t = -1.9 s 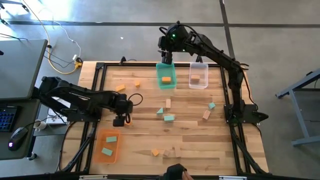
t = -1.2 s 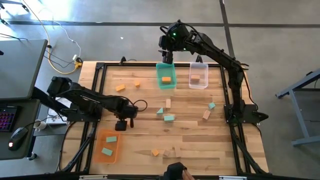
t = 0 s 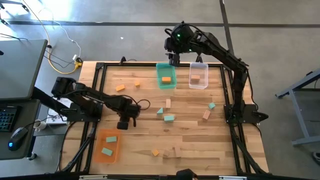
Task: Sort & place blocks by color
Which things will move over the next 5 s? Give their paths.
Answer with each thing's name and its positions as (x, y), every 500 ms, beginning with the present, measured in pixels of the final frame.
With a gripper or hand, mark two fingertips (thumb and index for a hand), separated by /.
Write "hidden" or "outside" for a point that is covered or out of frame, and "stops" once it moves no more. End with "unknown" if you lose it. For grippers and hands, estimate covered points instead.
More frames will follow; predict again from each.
flat orange block: hidden (143, 107) (147, 109) (152, 113) (153, 116) (153, 116) (153, 114) (154, 112) hidden hidden hidden
robot's left gripper: (128, 116)/(128, 119) (140, 110)/(139, 113) (146, 108)/(145, 111) (153, 116)/(150, 118) (155, 116)/(152, 119) (155, 116)/(152, 119) (156, 115)/(152, 118) (159, 107)/(156, 113) (153, 95)/(153, 103) (146, 94)/(147, 101) (141, 91)/(142, 99)
robot's right gripper: (166, 54)/(168, 45) (169, 72)/(167, 64) (170, 95)/(165, 87) (168, 114)/(160, 106) (160, 120)/(152, 113) (156, 122)/(150, 115) (153, 117)/(152, 116) (157, 112)/(156, 111) (162, 95)/(162, 94) (162, 75)/(162, 74) (163, 64)/(163, 63)

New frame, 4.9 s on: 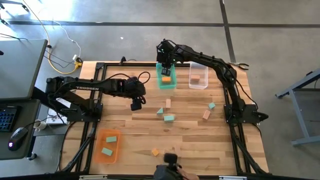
human hand: (178, 171)/(178, 167) (184, 170)/(183, 165) (182, 166)/(183, 161) outside outside outside outside outside outside outside outside
robot's left gripper: (142, 91)/(143, 99) (141, 90)/(142, 97) (140, 90)/(141, 98) (139, 91)/(140, 98) (138, 91)/(139, 98) (139, 91)/(140, 98) (138, 91)/(139, 98) (132, 94)/(133, 101) (129, 99)/(130, 106) stops
robot's right gripper: (162, 65)/(162, 64) (166, 66)/(166, 64) (166, 66)/(167, 63) (169, 73)/(172, 68) (179, 86)/(181, 81) (190, 93)/(193, 87) (192, 102)/(196, 97) (181, 110)/(184, 105) (166, 114)/(166, 107) (161, 108)/(161, 101) (165, 109)/(165, 102)

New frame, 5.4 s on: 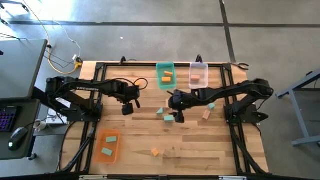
teal rectangular block: (169, 118) (169, 118) (168, 118) (168, 117) (167, 115) (164, 108) (163, 106) (161, 105) (156, 111) (140, 124) hidden
robot's left gripper: (129, 98)/(131, 105) (130, 98)/(131, 105) (131, 98)/(132, 105) (132, 98)/(133, 105) (141, 102)/(140, 109) (155, 102)/(154, 110) (162, 102)/(160, 110) (161, 104)/(160, 108) (158, 108)/(157, 112) (141, 122)/(140, 126) (120, 129)/(119, 133)
robot's right gripper: (169, 114)/(168, 106) (169, 120)/(169, 112) (171, 123)/(170, 115) (171, 122)/(171, 119) (169, 120)/(168, 116) (166, 111)/(166, 108) (163, 108)/(163, 105) (162, 108)/(162, 104) (163, 113)/(164, 105) (166, 121)/(166, 113) (166, 120)/(166, 112)

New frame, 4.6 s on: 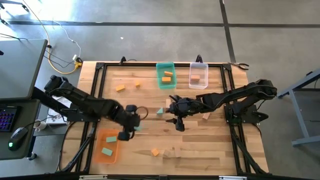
robot's left gripper: (137, 125)/(136, 129) (116, 130)/(116, 134) (107, 133)/(106, 138) (106, 133)/(106, 139) (106, 132)/(106, 140) (108, 132)/(107, 140) (109, 132)/(108, 140) (109, 132)/(108, 140) (109, 132)/(108, 140) (109, 132)/(109, 140) (112, 129)/(112, 137)
robot's right gripper: (166, 121)/(166, 113) (165, 120)/(166, 111) (168, 120)/(169, 112) (173, 133)/(174, 125) (172, 144)/(173, 137) (170, 151)/(170, 142) (171, 150)/(176, 143) (173, 152)/(179, 146) (175, 154)/(181, 148) (178, 153)/(181, 151) (183, 142)/(185, 139)

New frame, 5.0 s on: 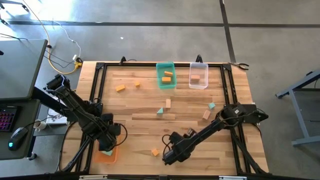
robot's left gripper: (112, 129)/(112, 137) (118, 124)/(118, 132) (119, 122)/(119, 130) (125, 110)/(125, 118) (123, 92)/(124, 99) (120, 85)/(122, 91) (119, 81)/(122, 87) (119, 80)/(122, 85) (118, 82)/(122, 87) (119, 85)/(122, 90) (118, 87)/(122, 92)
robot's right gripper: (183, 142)/(185, 139) (177, 118)/(179, 115) (183, 100)/(184, 97) (197, 84)/(200, 82) (196, 73)/(199, 71) (196, 72)/(199, 71) (195, 76)/(198, 74) (194, 76)/(199, 73) (188, 73)/(193, 70) stops

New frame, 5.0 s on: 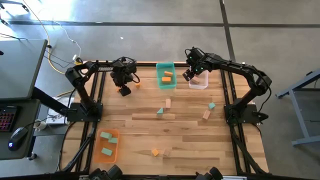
orange rectangular block: (121, 88) (121, 88) hidden hidden (153, 67) (157, 70) (161, 73) (164, 75) stops
robot's left gripper: (118, 87)/(122, 92) (120, 89)/(121, 91) (123, 88)/(124, 90) (136, 80)/(137, 82) (154, 66)/(155, 69) (161, 67)/(162, 70) (163, 70)/(165, 73) (162, 70)/(165, 75) (160, 69)/(163, 75) (154, 75)/(156, 81) (148, 91)/(149, 98)
robot's right gripper: (188, 74)/(192, 71) (188, 75)/(193, 72) (187, 78)/(192, 73) (187, 77)/(192, 72) (190, 78)/(195, 74) (191, 83)/(197, 78) (194, 87)/(200, 83) (198, 89)/(203, 84) (204, 92)/(210, 88) (206, 95)/(213, 91) (211, 95)/(218, 91)

